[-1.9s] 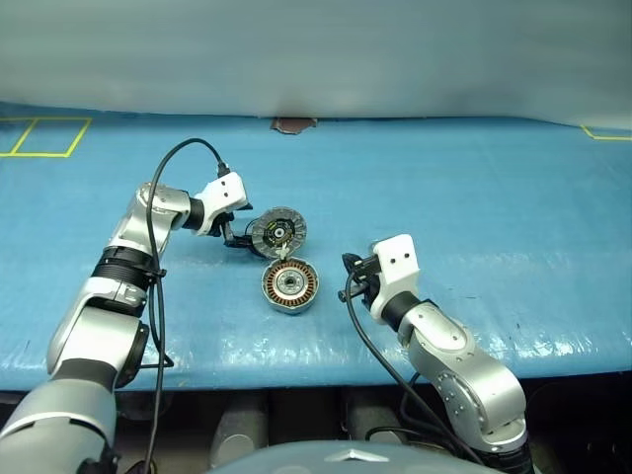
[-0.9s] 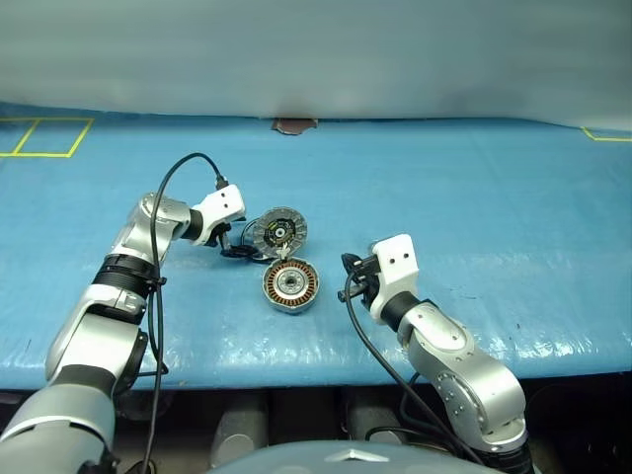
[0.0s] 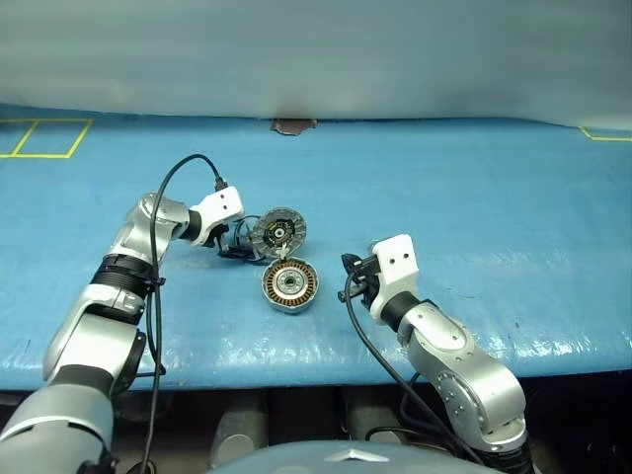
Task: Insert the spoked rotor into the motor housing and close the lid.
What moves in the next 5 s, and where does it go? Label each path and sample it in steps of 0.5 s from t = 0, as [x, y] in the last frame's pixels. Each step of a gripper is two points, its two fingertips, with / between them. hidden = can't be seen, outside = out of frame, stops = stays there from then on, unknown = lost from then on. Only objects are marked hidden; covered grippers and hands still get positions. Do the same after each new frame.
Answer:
spoked rotor: [257, 239] [259, 239] [258, 241] [256, 244] [252, 245] [238, 243] [221, 241] [226, 247] [232, 254] stops
left gripper: [246, 220]/[256, 256] [245, 223]/[253, 248] [246, 227]/[250, 243] [247, 231]/[248, 239] [248, 232]/[247, 236] [236, 228]/[235, 232] [219, 223]/[218, 227] [220, 219]/[222, 229] [222, 216]/[227, 232] [227, 238]/[229, 261] [220, 233]/[224, 268]

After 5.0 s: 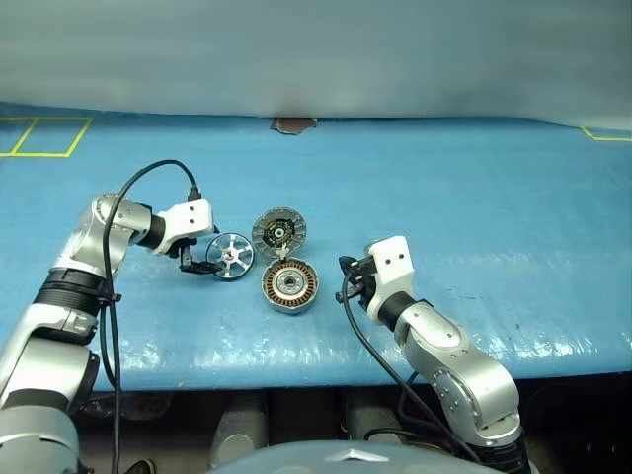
spoked rotor: [230, 256] [227, 257] [227, 258] [227, 255] [228, 252] [227, 244] [226, 235] [229, 223] [231, 207] [238, 175] [268, 194]
left gripper: [219, 232]/[224, 269] [217, 234]/[222, 269] [217, 234]/[221, 267] [218, 233]/[221, 264] [219, 231]/[221, 259] [220, 231]/[220, 249] [220, 227]/[220, 238] [222, 218]/[222, 227] [224, 201]/[223, 211] [230, 167]/[227, 182] [263, 184]/[254, 198]
right gripper: [343, 256]/[339, 259] [343, 256]/[339, 259] [343, 256]/[339, 259] [343, 255]/[339, 258] [343, 255]/[340, 258] [343, 254]/[339, 257] [343, 254]/[339, 256] [343, 253]/[339, 255] [341, 257]/[337, 260] [344, 269]/[341, 272] [331, 276]/[329, 280]

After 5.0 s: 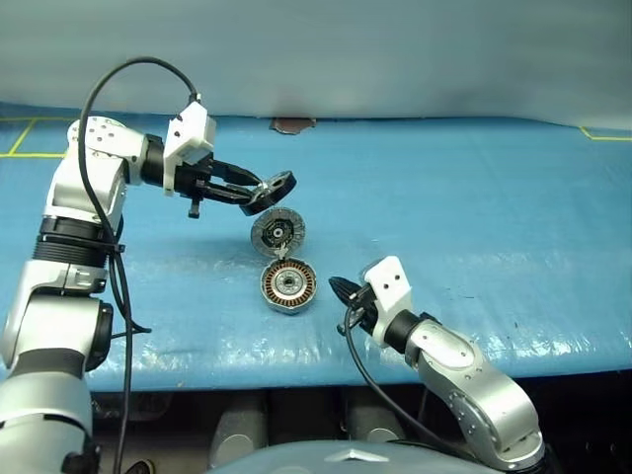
spoked rotor: [268, 194] [276, 228] [285, 243] [286, 253] [291, 260] [289, 264] [288, 268] stops
left gripper: [263, 184]/[254, 198] [272, 215]/[261, 230] [280, 231]/[270, 244] [282, 240]/[273, 253] [288, 248]/[279, 260] [287, 251]/[276, 264] [286, 255]/[276, 266] [288, 256]/[278, 267] stops
right gripper: [331, 276]/[329, 280] [320, 279]/[319, 283] [318, 282]/[317, 286] [317, 284]/[316, 288] [316, 285]/[315, 289] [315, 284]/[314, 288] [314, 285]/[313, 289] [315, 285]/[314, 289] [315, 287]/[314, 291] [315, 295]/[314, 298] [314, 302]/[313, 305]

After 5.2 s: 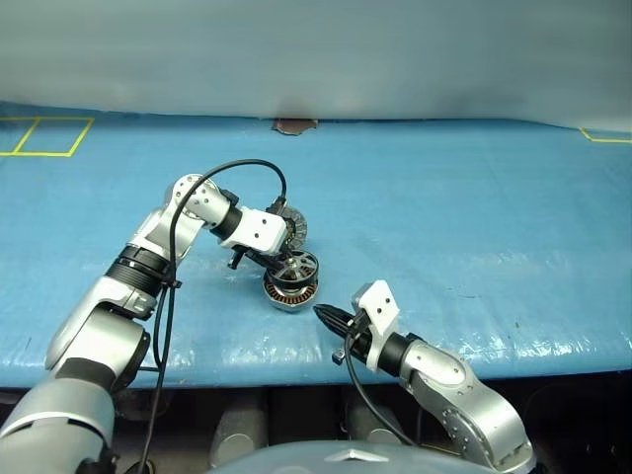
left gripper: [291, 256]/[282, 267] [296, 243]/[280, 272] [296, 225]/[291, 260] [302, 222]/[293, 257] [313, 228]/[297, 261] [309, 228]/[293, 262] [285, 243]/[269, 276] [267, 261]/[259, 294] [263, 272]/[259, 304] stops
right gripper: [314, 305]/[313, 308] [315, 303]/[314, 306] [315, 301]/[314, 304] [315, 301]/[315, 304] [318, 299]/[317, 302] [327, 293]/[326, 296] [332, 275]/[330, 279] [326, 264]/[324, 268] [319, 255]/[313, 261] [312, 251]/[301, 260] [305, 254]/[295, 261]

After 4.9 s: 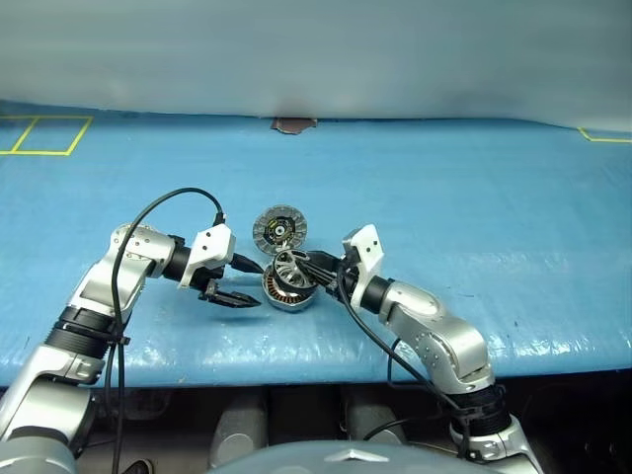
right gripper: [307, 253]/[295, 260] [297, 257]/[293, 266] [295, 256]/[291, 264] [294, 256]/[290, 263] [292, 259]/[288, 266] [291, 261]/[285, 269] [292, 261]/[285, 269] [296, 259]/[287, 269] [300, 256]/[289, 269] [296, 265]/[291, 270] [301, 272]/[297, 276]

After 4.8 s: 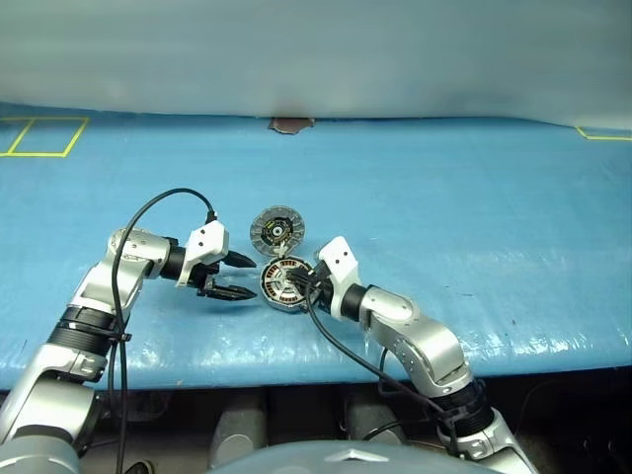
round metal motor lid: [278, 230] [279, 230] [280, 230] [281, 229] [280, 230] [280, 229] [281, 230] [285, 232] [288, 234] [292, 240] [294, 250]
left gripper: [257, 265]/[258, 295] [260, 263]/[261, 293] [257, 243]/[261, 272] [255, 223]/[262, 250] [245, 179]/[259, 200] [240, 179]/[256, 196] [271, 194]/[278, 209] [278, 203]/[282, 215] [285, 213]/[287, 221] [297, 223]/[296, 228] [305, 235]/[303, 239]
right gripper: [290, 270]/[286, 275] [316, 275]/[314, 278] [324, 268]/[322, 271] [332, 261]/[330, 264] [332, 269]/[328, 276] [334, 268]/[321, 285] [334, 269]/[321, 284] [342, 274]/[329, 288] [349, 278]/[336, 293] [355, 282]/[342, 296] [358, 281]/[344, 294]

